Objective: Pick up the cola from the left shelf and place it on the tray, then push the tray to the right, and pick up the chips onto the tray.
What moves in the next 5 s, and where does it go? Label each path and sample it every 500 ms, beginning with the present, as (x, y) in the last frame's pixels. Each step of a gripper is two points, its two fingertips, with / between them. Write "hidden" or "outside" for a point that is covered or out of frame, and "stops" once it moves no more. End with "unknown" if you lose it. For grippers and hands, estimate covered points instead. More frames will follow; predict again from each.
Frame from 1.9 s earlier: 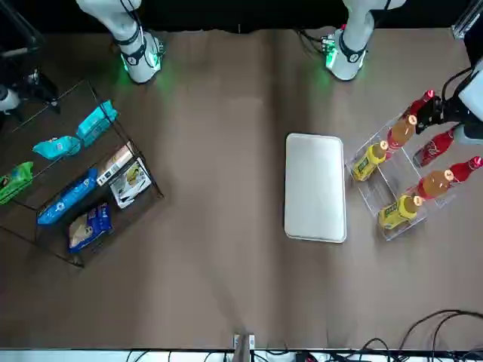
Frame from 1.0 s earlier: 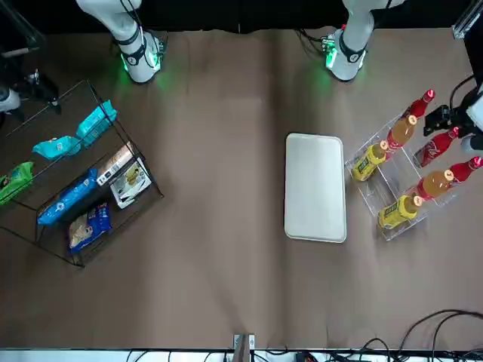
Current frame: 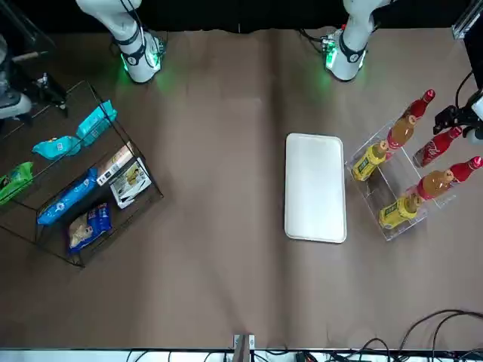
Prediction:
red cola bottle: (435, 148) (435, 148) (435, 148) (436, 148) (437, 146) (445, 132) (446, 125) (429, 131) (390, 152) (355, 172) (333, 184)
teal chips bag: (57, 147) (57, 147) (57, 147) (57, 147) (57, 147) (57, 147) (57, 147) (57, 147) (56, 148) (53, 147) (43, 140)
left gripper: (66, 116)/(64, 100) (70, 121)/(68, 106) (73, 125)/(72, 111) (78, 131)/(76, 117) (78, 135)/(76, 121) (78, 137)/(75, 123) (75, 140)/(73, 126) (72, 143)/(71, 130) (68, 144)/(68, 132) (62, 145)/(63, 134) (52, 137)/(52, 126)
right gripper: (435, 133)/(436, 118) (442, 134)/(441, 121) (450, 136)/(445, 125) (456, 137)/(448, 128) (458, 135)/(451, 127) (470, 120)/(463, 113) (471, 109)/(463, 102) (451, 114)/(443, 108) (406, 140)/(398, 133) (366, 163)/(358, 156) (340, 178)/(332, 171)

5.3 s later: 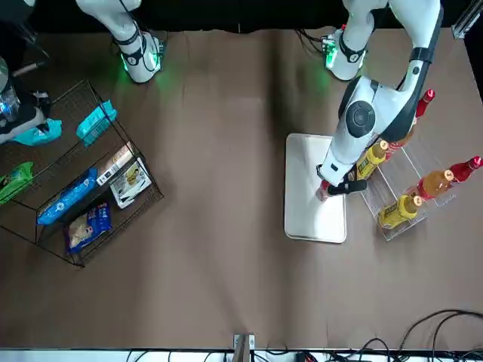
red cola bottle: (325, 188) (324, 188) (321, 188) (323, 187) (323, 187) (323, 187) (323, 187) (323, 187) (323, 187) (320, 187) (302, 184)
white rectangular tray: (315, 188) (315, 188) (315, 188) (315, 188) (315, 188) (315, 188) (315, 188) (315, 188) (315, 188) (311, 188) (295, 185)
teal chips bag: (36, 133) (35, 131) (34, 130) (53, 124) (82, 116) (112, 121) (143, 130) (158, 143) (165, 149) (166, 153) (170, 156)
left gripper: (45, 130)/(46, 118) (44, 128)/(45, 117) (44, 127)/(45, 116) (59, 126)/(62, 114) (84, 120)/(88, 108) (115, 125)/(120, 114) (143, 134)/(149, 124) (159, 154)/(163, 143) (165, 165)/(169, 153) (165, 171)/(169, 157) (169, 175)/(173, 160)
right gripper: (330, 184)/(321, 178) (328, 185)/(319, 179) (327, 183)/(317, 177) (335, 188)/(328, 175) (345, 193)/(343, 183) (338, 197)/(336, 189) (338, 198)/(337, 191) (337, 197)/(336, 190) (337, 196)/(336, 189) (334, 195)/(333, 188) (318, 192)/(316, 185)

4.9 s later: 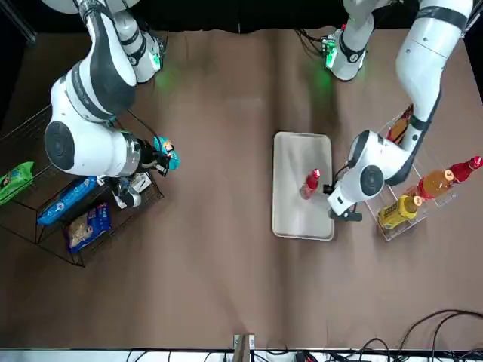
red cola bottle: (310, 185) (280, 182) (252, 176) (236, 170) (231, 170) stops
white rectangular tray: (303, 186) (274, 184) (250, 178) (234, 173) (228, 173) stops
teal chips bag: (166, 154) (180, 162) (193, 173) (201, 180) (205, 180) (206, 178) stops
left gripper: (165, 172)/(169, 158) (179, 182)/(183, 167) (193, 195)/(196, 179) (200, 203)/(203, 187) (203, 203)/(206, 187) (205, 203)/(207, 185) (206, 204)/(208, 186) (205, 207)/(206, 189) (183, 212)/(188, 195) (156, 211)/(163, 195) (122, 182)/(127, 169)
right gripper: (325, 193)/(324, 186) (297, 189)/(295, 182) (271, 183)/(269, 176) (254, 177)/(253, 170) (253, 181)/(252, 174) (266, 199)/(268, 189) (298, 206)/(301, 194) (333, 193)/(334, 179) (363, 172)/(363, 157) (390, 149)/(390, 134) (404, 133)/(403, 117)

